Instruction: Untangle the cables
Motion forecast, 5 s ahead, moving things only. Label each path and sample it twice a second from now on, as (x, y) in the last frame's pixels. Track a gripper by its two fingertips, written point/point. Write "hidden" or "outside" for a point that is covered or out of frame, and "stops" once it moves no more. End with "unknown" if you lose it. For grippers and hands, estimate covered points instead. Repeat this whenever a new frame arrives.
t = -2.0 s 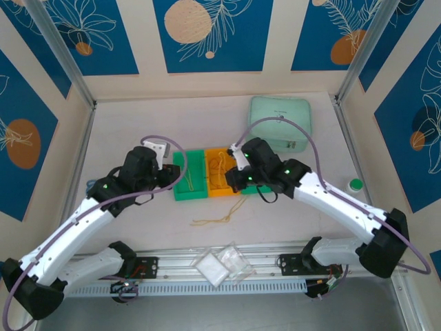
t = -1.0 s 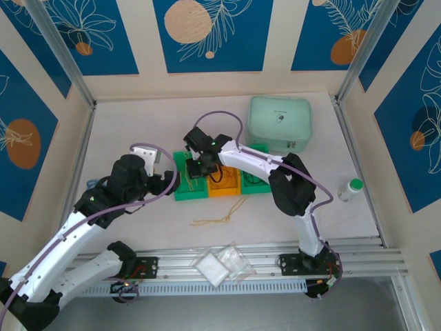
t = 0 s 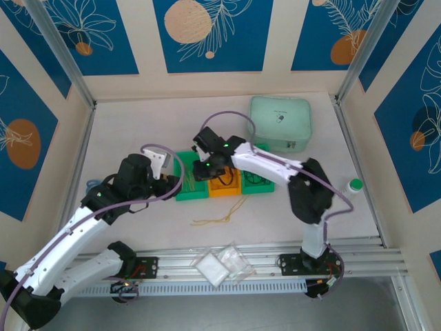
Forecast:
robot's left gripper: (166, 176)/(180, 180) (193, 204)/(201, 209) (183, 197)/(192, 203) (178, 198)/(188, 204) stops
robot's right gripper: (199, 177)/(202, 176) (238, 201)/(242, 200) (230, 216)/(235, 213) (226, 219)/(231, 217) (226, 218)/(230, 217) (229, 219)/(232, 218) (226, 220)/(230, 218) (207, 216)/(211, 215) (224, 217)/(229, 215) (226, 220)/(229, 215) (224, 217)/(225, 212)

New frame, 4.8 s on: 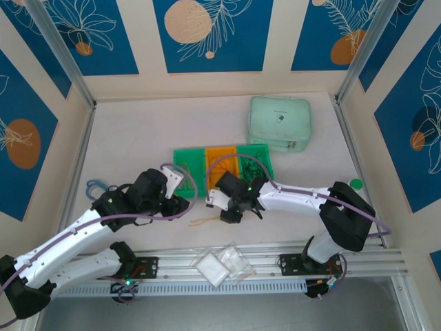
yellow cable: (209, 219) (209, 219) (208, 217) (206, 214) (205, 211) (205, 202) (205, 192) (205, 180) (207, 171) (208, 167) (207, 165)
yellow cable: hidden hidden hidden hidden (240, 210) (227, 209) (215, 208) (221, 199) (224, 189) (220, 186) (217, 187)
robot's left gripper: (177, 197)/(187, 203) (176, 196)/(185, 202) (173, 196)/(183, 202) (172, 196)/(182, 202) (172, 197)/(182, 203) (178, 197)/(188, 203) (187, 195)/(196, 201) (192, 193)/(199, 197) (200, 187)/(208, 195) (203, 185)/(211, 195) (206, 182)/(215, 192)
robot's right gripper: (226, 217)/(227, 211) (223, 219)/(224, 213) (222, 218)/(223, 212) (224, 218)/(225, 212) (221, 215)/(221, 215) (217, 212)/(217, 212) (214, 205)/(214, 205) (215, 194)/(215, 194) (215, 184)/(215, 184) (214, 178)/(214, 178) (211, 177)/(211, 177)

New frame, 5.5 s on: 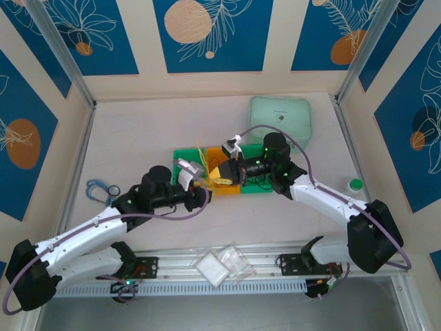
yellow cable: (206, 164) (206, 166) (206, 167) (206, 168) (205, 168) (205, 168) (205, 168) (201, 172) (201, 179) (206, 182) (211, 186)
yellow cable: (214, 189) (215, 192) (215, 196) (214, 197) (213, 194) (214, 194) (216, 195) (209, 189) (204, 187) (198, 182) (192, 177)
robot's left gripper: (210, 185)/(215, 191) (202, 182)/(206, 186) (203, 189)/(206, 193) (211, 192)/(214, 197) (208, 187)/(211, 192) (209, 187)/(212, 191) (210, 187)/(210, 187) (203, 181)/(203, 181) (199, 179)/(199, 179) (194, 174)/(194, 174) (189, 170)/(189, 170)
robot's right gripper: (210, 176)/(210, 176) (212, 179)/(212, 179) (212, 179)/(212, 179) (211, 181)/(211, 181) (211, 181)/(211, 181) (210, 182)/(210, 182) (210, 182)/(210, 183) (209, 186)/(209, 186) (209, 193)/(209, 193) (213, 199)/(213, 199) (219, 202)/(219, 202)

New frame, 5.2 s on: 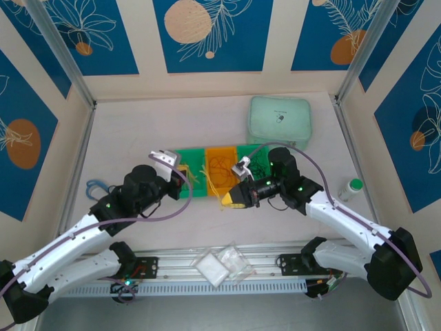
yellow cable: (213, 188) (228, 166) (233, 154) (232, 149) (234, 150) (233, 150) (233, 151) (233, 153) (226, 161) (197, 173) (189, 172)
yellow cable: (190, 174) (185, 171) (186, 165) (192, 165) (194, 166) (195, 170) (196, 170) (199, 174) stops
robot's left gripper: (186, 168)/(186, 168) (180, 160)/(180, 160) (179, 151)/(179, 151) (186, 152)/(187, 152) (188, 152)/(188, 152) (191, 159)/(191, 159) (192, 158)/(193, 158) (191, 158)/(194, 158) (182, 150)/(185, 150) (152, 163)/(161, 164) (152, 165)/(162, 166)
robot's right gripper: (222, 202)/(222, 202) (235, 182)/(235, 182) (237, 169)/(237, 169) (237, 165)/(237, 165) (238, 165)/(238, 165) (237, 165)/(237, 165) (237, 166)/(237, 166) (237, 168)/(237, 168) (231, 175)/(231, 175) (205, 187)/(205, 187) (196, 184)/(196, 184)

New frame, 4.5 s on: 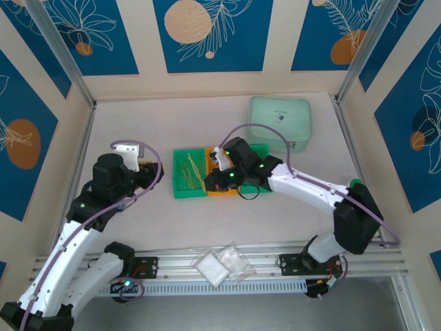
robot's left gripper: (152, 163)/(161, 164) (152, 165)/(162, 166) (151, 167)/(161, 168) (152, 167)/(163, 169) (155, 168)/(166, 170) (157, 168)/(167, 170) (156, 168)/(169, 171) (146, 157)/(171, 160) (131, 157)/(157, 158) (127, 158)/(152, 159) (124, 159)/(149, 159)
robot's right gripper: (205, 187)/(205, 187) (196, 184)/(196, 184) (192, 179)/(192, 179) (194, 181)/(195, 181) (197, 179)/(200, 179) (194, 171)/(197, 171) (239, 154)/(244, 154) (287, 158)/(296, 159) (281, 165)/(290, 166) (283, 163)/(293, 164) (290, 164)/(300, 166)

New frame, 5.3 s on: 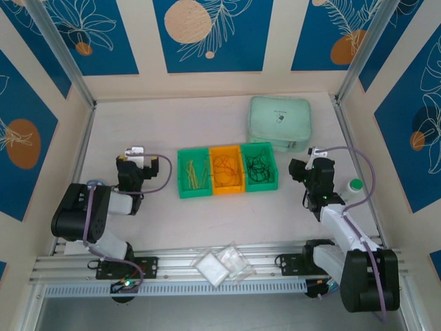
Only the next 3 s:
robot's right gripper: (296, 161)/(306, 163) (293, 158)/(303, 160) (286, 151)/(301, 152) (281, 152)/(303, 152) stops

